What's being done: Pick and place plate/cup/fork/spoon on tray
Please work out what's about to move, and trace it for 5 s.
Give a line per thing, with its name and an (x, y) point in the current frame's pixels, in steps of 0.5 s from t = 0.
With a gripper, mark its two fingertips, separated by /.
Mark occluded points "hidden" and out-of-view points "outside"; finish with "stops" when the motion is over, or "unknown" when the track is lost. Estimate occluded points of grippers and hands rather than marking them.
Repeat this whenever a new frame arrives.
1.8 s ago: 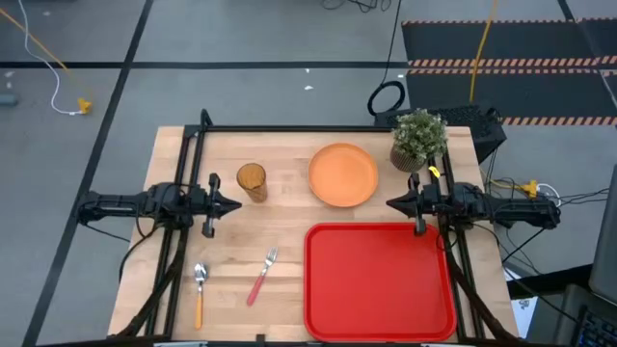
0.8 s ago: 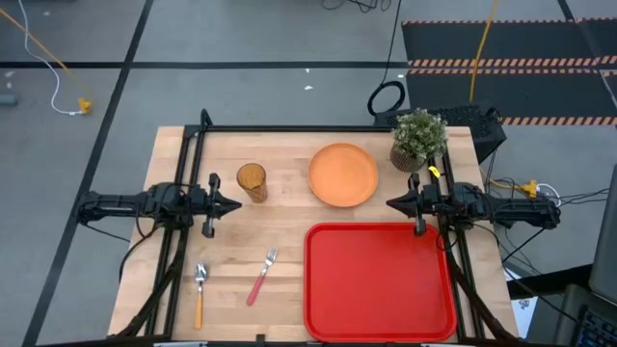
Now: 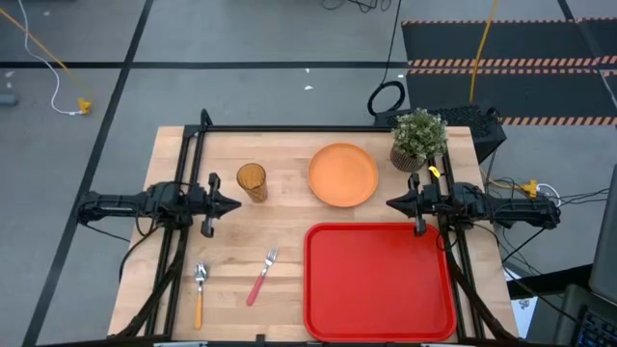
robot's left gripper: (241, 205)/(241, 206) (238, 200)/(238, 201) (237, 172)/(237, 172) (253, 139)/(253, 139) (272, 141)/(272, 141) (270, 168)/(271, 170) (253, 166)/(259, 177) (252, 161)/(260, 182) (253, 179)/(257, 198) (253, 187)/(255, 204) (257, 197)/(257, 199)

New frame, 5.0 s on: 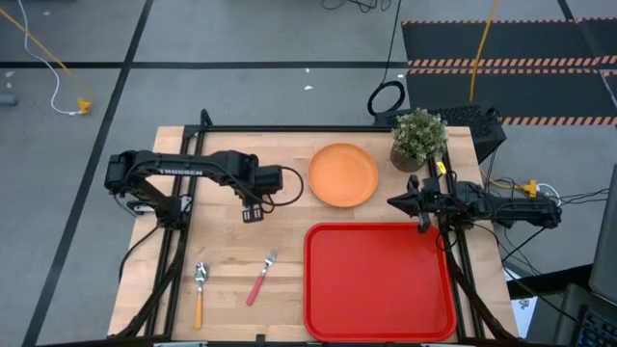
amber plastic cup: hidden hidden (275, 191) (301, 216) hidden hidden hidden hidden hidden hidden (323, 236)
robot's left gripper: (257, 197)/(257, 199) (260, 190)/(260, 191) (275, 194)/(275, 195) (302, 223)/(302, 223) (310, 241)/(310, 242) (315, 245)/(315, 246) (319, 244)/(319, 247) (324, 241)/(323, 252) (319, 236)/(320, 251) (315, 213)/(317, 224) (305, 192)/(308, 200)
robot's right gripper: (388, 201)/(388, 201) (387, 200)/(387, 200) (385, 201)/(385, 201) (386, 208)/(386, 208) (386, 212)/(386, 212) (387, 213)/(387, 213) (387, 213)/(387, 213) (387, 213)/(387, 213) (386, 212)/(386, 212) (369, 209)/(369, 209) (356, 202)/(357, 198)

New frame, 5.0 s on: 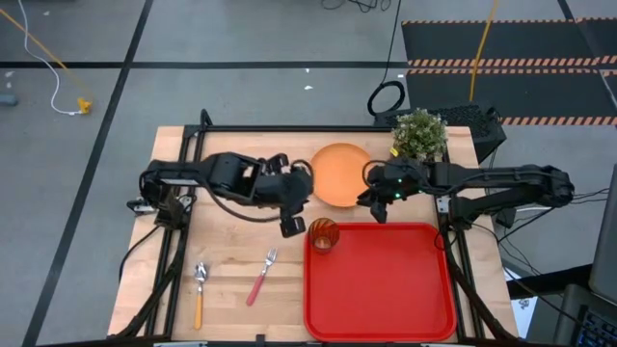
orange plate: (343, 174) (343, 174) (343, 174) (343, 174) (343, 174) (345, 173) (352, 176) (366, 200) (375, 235) (377, 256) (376, 271)
robot's left gripper: (305, 192)/(308, 200) (302, 204)/(305, 212) (285, 203)/(289, 209) (284, 214)/(287, 219) (283, 214)/(287, 219) (283, 213)/(287, 218) (278, 207)/(283, 213) (267, 205)/(271, 210) (261, 203)/(266, 208) (262, 211)/(267, 215) (258, 229)/(263, 232)
robot's right gripper: (356, 202)/(357, 198) (359, 207)/(360, 198) (359, 207)/(358, 198) (357, 210)/(354, 201) (354, 203)/(353, 200) (353, 201)/(353, 201) (354, 202)/(354, 202) (361, 225)/(361, 225) (368, 261)/(368, 261) (377, 289)/(377, 289) (367, 304)/(367, 303)

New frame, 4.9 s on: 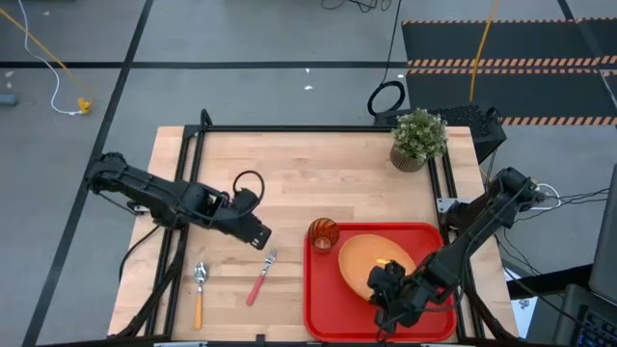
orange plate: (377, 270) (371, 275) (368, 280) stops
robot's left gripper: (259, 226)/(264, 230) (256, 235)/(261, 238) (255, 237)/(260, 241) (257, 248)/(262, 251) (258, 271)/(263, 273) (257, 280)/(263, 283) (252, 267)/(263, 272) (256, 267)/(266, 273) (258, 266)/(263, 268) (260, 269)/(262, 270) (260, 261)/(262, 262)
robot's right gripper: (369, 302)/(369, 302) (358, 311)/(359, 311) (354, 319)/(355, 316) (355, 327)/(358, 318) (362, 306)/(364, 297) (367, 300)/(370, 290) stops

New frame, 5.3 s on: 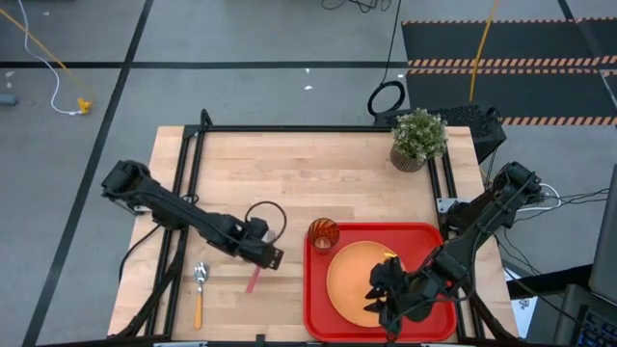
fork with pink handle: (261, 262) (271, 240) (289, 225) (293, 205) (295, 191) (294, 184) (293, 178) (298, 176) (317, 169) (360, 174) (381, 202)
robot's left gripper: (263, 255)/(265, 256) (273, 232)/(275, 233) (290, 216)/(291, 216) (294, 193)/(295, 194) (296, 184)/(296, 184) (295, 177)/(296, 177) (293, 172)/(294, 172) (293, 171)/(294, 172) (288, 169)/(293, 172) (286, 163)/(291, 166) (286, 165)/(292, 168)
robot's right gripper: (365, 309)/(366, 299) (343, 298)/(345, 289) (315, 260)/(317, 251) (303, 230)/(307, 217) (302, 213)/(308, 202) (303, 205)/(306, 198) (303, 195)/(306, 191) (303, 192)/(304, 191) (327, 190)/(328, 189) (369, 198)/(370, 198) (392, 225)/(393, 225)

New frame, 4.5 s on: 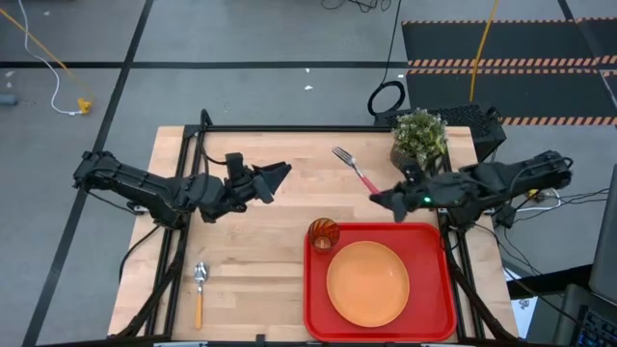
fork with pink handle: (360, 174) (381, 202) (390, 222) (400, 242) (410, 261) (411, 261) (412, 262) (415, 266) (415, 266) (415, 266) (410, 275)
robot's left gripper: (286, 163)/(291, 166) (286, 165)/(292, 168) (286, 165)/(292, 168) (286, 166)/(292, 169) (287, 169)/(293, 172) (287, 172)/(292, 174) (287, 171)/(292, 173) (287, 171)/(292, 173) (287, 171)/(292, 174) stops
robot's right gripper: (369, 198)/(370, 198) (392, 225)/(393, 225) (417, 246)/(418, 246) (433, 262)/(434, 262) (425, 276)/(426, 275) (424, 273)/(424, 273) (421, 281)/(424, 279) (422, 288)/(430, 283) (420, 265)/(425, 263) (419, 269)/(419, 269) (413, 280)/(413, 280)

